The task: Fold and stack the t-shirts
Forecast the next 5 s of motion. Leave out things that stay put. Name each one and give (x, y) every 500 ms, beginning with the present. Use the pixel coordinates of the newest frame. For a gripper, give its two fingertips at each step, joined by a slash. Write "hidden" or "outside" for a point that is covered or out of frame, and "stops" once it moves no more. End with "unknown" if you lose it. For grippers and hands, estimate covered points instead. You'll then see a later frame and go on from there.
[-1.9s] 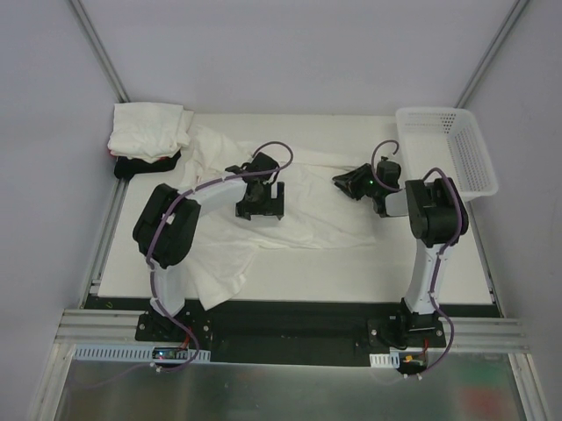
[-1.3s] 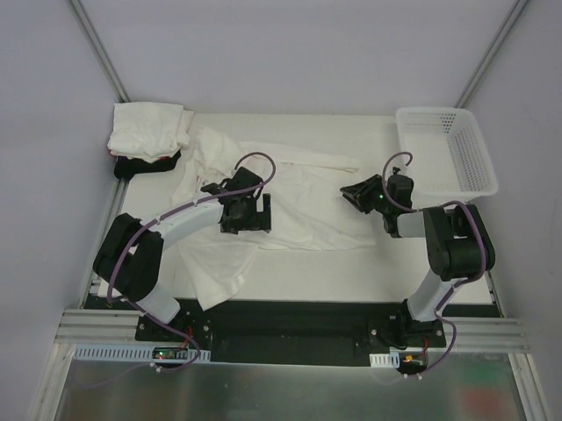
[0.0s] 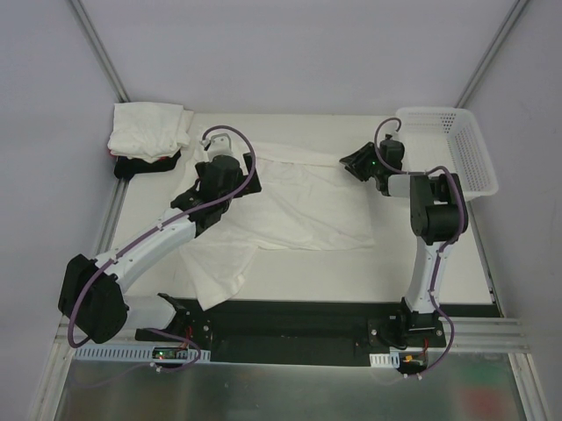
white t-shirt: (263, 205) (263, 205) (266, 204) (271, 200) (276, 197) (276, 198) (276, 198) (275, 202) (273, 211) stops
robot's left gripper: (224, 180)/(256, 176) (224, 180)/(255, 175) (223, 180)/(254, 175) (226, 185)/(257, 182) (227, 180)/(258, 177) (224, 178)/(256, 176) (213, 177)/(245, 173) (206, 179)/(239, 174) (201, 175)/(234, 170) (213, 161)/(245, 158) (203, 162)/(233, 162)
robot's right gripper: (342, 160)/(346, 166) (346, 163)/(349, 166) (350, 161)/(350, 161) (359, 121)/(359, 121) (357, 124)/(362, 129) (360, 130)/(365, 137) (323, 154)/(327, 160) (329, 153)/(333, 159) (336, 175)/(339, 182) (337, 166)/(341, 173) (356, 135)/(368, 141)

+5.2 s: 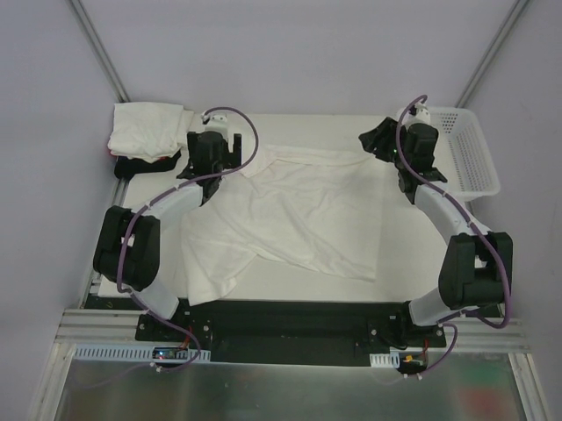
robot's left gripper: (202, 150)/(232, 152) (202, 148)/(230, 151) (216, 155)/(243, 163) (227, 163)/(251, 175) (240, 168)/(257, 180) (248, 164)/(256, 170) (244, 163)/(254, 170) (247, 166)/(248, 166) (253, 129)/(253, 129) (250, 109)/(250, 109) (224, 91)/(226, 92)
robot's right gripper: (361, 136)/(374, 141) (365, 149)/(379, 154) (363, 148)/(377, 154) (362, 148)/(375, 154) (361, 148)/(374, 154) (362, 146)/(374, 152) (368, 144)/(380, 150) (372, 140)/(383, 146) (367, 139)/(377, 145) (361, 143)/(371, 149) (359, 150)/(369, 155)

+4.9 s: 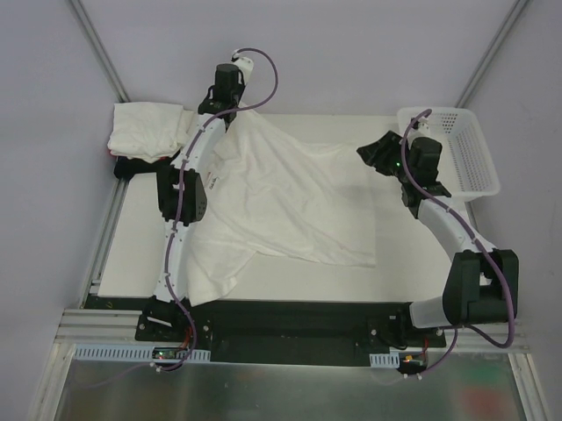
robot's left gripper: (227, 94)/(228, 94) (213, 97)/(237, 108) (234, 115)/(261, 129) (231, 128)/(258, 141) (227, 127)/(256, 140) (219, 127)/(249, 139) (215, 141)/(245, 153) (213, 205)/(244, 211) (188, 251)/(221, 256) (192, 280)/(223, 273) (194, 287)/(223, 277)
robot's right gripper: (359, 149)/(369, 154) (358, 152)/(368, 157) (333, 152)/(343, 157) (318, 137)/(326, 143) (325, 142)/(331, 150) (349, 133)/(354, 143) (349, 140)/(355, 151) (340, 151)/(348, 158) (337, 172)/(346, 180) (345, 161)/(354, 168) (353, 161)/(361, 169)

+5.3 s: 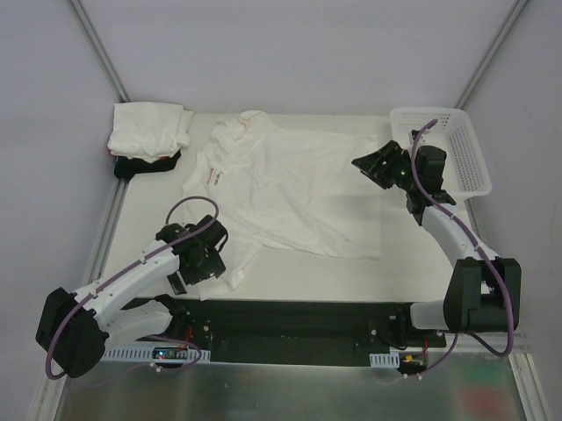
white t-shirt: (276, 198) (276, 198) (276, 198) (277, 197) (278, 195) (280, 192) (282, 186) (284, 183) stops
robot's left gripper: (186, 290)/(214, 277) (186, 297)/(213, 284) (197, 289)/(219, 280) (209, 285)/(219, 280) (217, 280)/(219, 280) (225, 264)/(226, 264) (226, 239)/(228, 239) (240, 207)/(242, 206) (240, 203)/(241, 203) (238, 167)/(238, 166) (233, 151)/(234, 150)
robot's right gripper: (354, 161)/(362, 169) (353, 162)/(361, 170) (356, 160)/(364, 169) (358, 161)/(365, 169) (358, 161)/(365, 169) (358, 161)/(365, 169) (358, 161)/(365, 169) (358, 161)/(364, 169) (353, 168)/(361, 177) (350, 207)/(362, 215) (355, 205)/(367, 213)

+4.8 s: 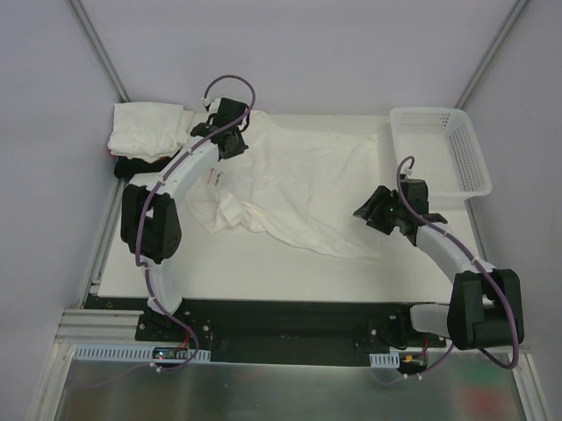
robot's left gripper: (235, 151)/(236, 151) (234, 159)/(235, 159) (239, 146)/(243, 146) (243, 146)/(248, 145) stops
robot's right gripper: (355, 213)/(367, 222) (358, 218)/(371, 226) (371, 250)/(387, 258) (373, 254)/(389, 262) (368, 254)/(383, 262) (367, 253)/(381, 261) (370, 250)/(374, 252) (377, 223)/(380, 225) (374, 217)/(381, 221) (375, 203)/(382, 207) (383, 208)/(389, 213)

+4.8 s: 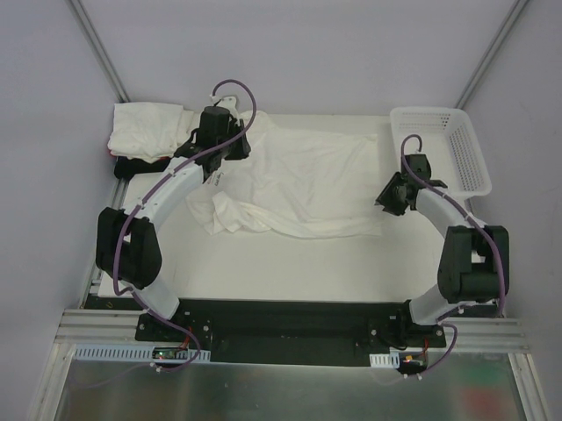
robot's left gripper: (245, 148)/(249, 147) (246, 149)/(251, 149) (246, 149)/(251, 149) (246, 149)/(250, 149) (246, 149)/(251, 149) (246, 149)/(250, 149) (247, 150)/(251, 150) (246, 185)/(250, 184) (191, 202)/(215, 192) (184, 200)/(206, 182) (212, 184)/(229, 168)
robot's right gripper: (377, 203)/(384, 208) (385, 222)/(386, 222) (379, 225)/(381, 227) (377, 225)/(380, 227) (375, 218)/(379, 221) (376, 218)/(377, 220) (377, 210)/(377, 210) (377, 196)/(377, 196) stops

